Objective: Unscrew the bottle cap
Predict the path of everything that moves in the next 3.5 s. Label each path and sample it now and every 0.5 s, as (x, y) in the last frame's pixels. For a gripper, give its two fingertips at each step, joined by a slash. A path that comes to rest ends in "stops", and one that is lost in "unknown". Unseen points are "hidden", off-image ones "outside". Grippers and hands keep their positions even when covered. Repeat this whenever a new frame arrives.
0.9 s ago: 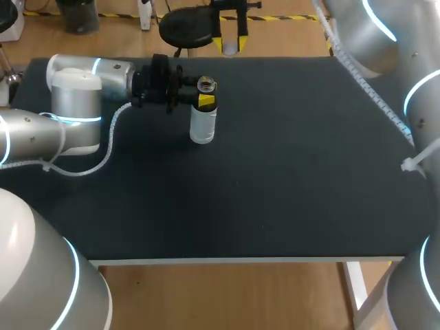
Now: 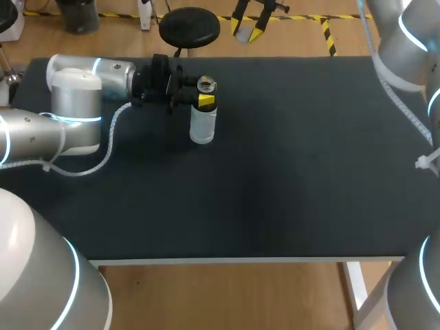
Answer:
white bottle cap: (243, 35) (248, 41) (252, 46) (262, 55) (272, 67) (276, 83) (275, 101) (272, 113)
robot's right gripper: (249, 44)/(235, 38) (253, 45)/(241, 38) (253, 53)/(244, 45) (261, 60)/(255, 52) (268, 71)/(266, 63) (271, 85)/(273, 76) (269, 103)/(273, 94) (266, 110)/(271, 97)

